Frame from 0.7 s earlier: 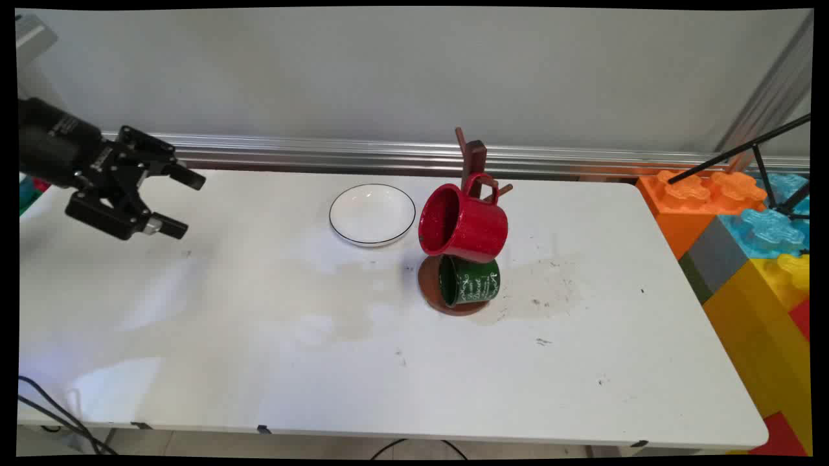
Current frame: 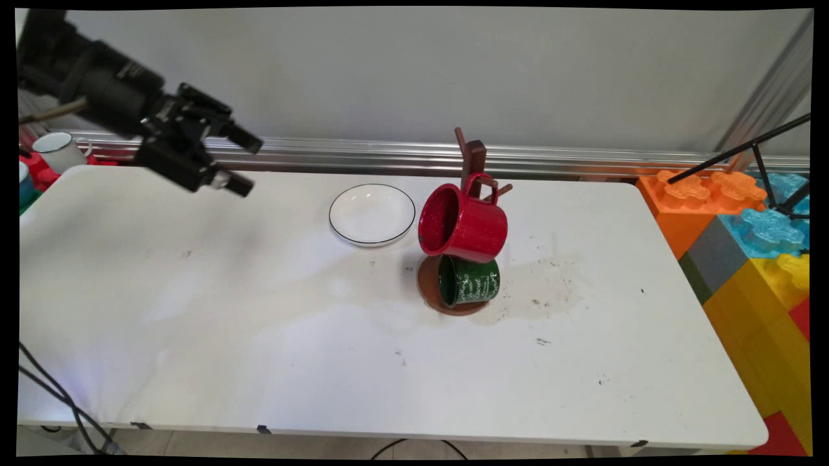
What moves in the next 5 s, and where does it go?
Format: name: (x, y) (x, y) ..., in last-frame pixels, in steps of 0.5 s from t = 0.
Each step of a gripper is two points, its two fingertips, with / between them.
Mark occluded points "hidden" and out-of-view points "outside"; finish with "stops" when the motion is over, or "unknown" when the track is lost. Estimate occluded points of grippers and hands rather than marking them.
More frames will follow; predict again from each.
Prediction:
red mug: (464, 220) (464, 220) (464, 220) (464, 220) (464, 220) (464, 220) (464, 220) (465, 219) (467, 217) (473, 221) (479, 227)
black two-finger gripper: (259, 146)/(249, 189) (321, 154)/(323, 194) (381, 169)/(394, 207) (435, 203)/(452, 241) (462, 219)/(483, 256) (472, 225)/(494, 263) (479, 233)/(495, 260) (486, 244)/(490, 250) (489, 242)/(494, 248) (493, 248)/(498, 253) (497, 256)/(502, 261)

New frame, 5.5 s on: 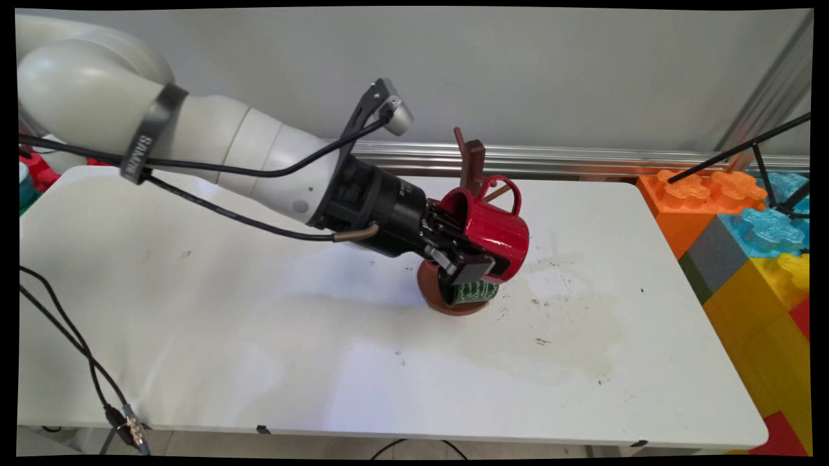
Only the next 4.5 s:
red mug: (486, 233) (442, 223) (398, 213) (363, 210) (345, 223) (327, 236) (324, 249) (329, 260) stops
black two-finger gripper: (501, 263)/(506, 268) (452, 253)/(457, 258) (403, 243)/(407, 249) (364, 240)/(367, 246) (343, 251)/(346, 257) (323, 262)/(324, 268) (317, 272)/(318, 278) (320, 281)/(320, 287) (327, 279)/(324, 297) (332, 273)/(326, 303)

